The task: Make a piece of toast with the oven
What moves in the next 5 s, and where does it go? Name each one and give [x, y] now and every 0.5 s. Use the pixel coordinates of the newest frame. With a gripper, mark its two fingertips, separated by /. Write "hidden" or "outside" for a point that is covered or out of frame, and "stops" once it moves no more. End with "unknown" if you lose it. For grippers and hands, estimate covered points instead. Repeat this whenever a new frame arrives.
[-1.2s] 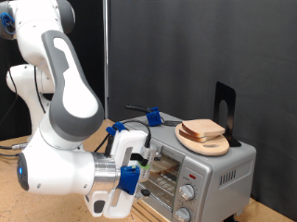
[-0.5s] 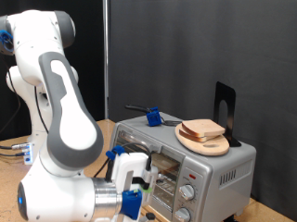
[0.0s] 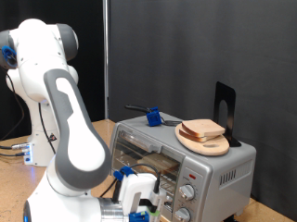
gripper: outside/[169, 204] outside/[177, 210] outside/[185, 207] outside/[187, 208] outside/[186, 213] [184, 220]/[185, 217] [184, 219]/[184, 215] [183, 217]/[183, 213] [183, 216]/[182, 213] [182, 218]/[181, 214] outside/[166, 201]

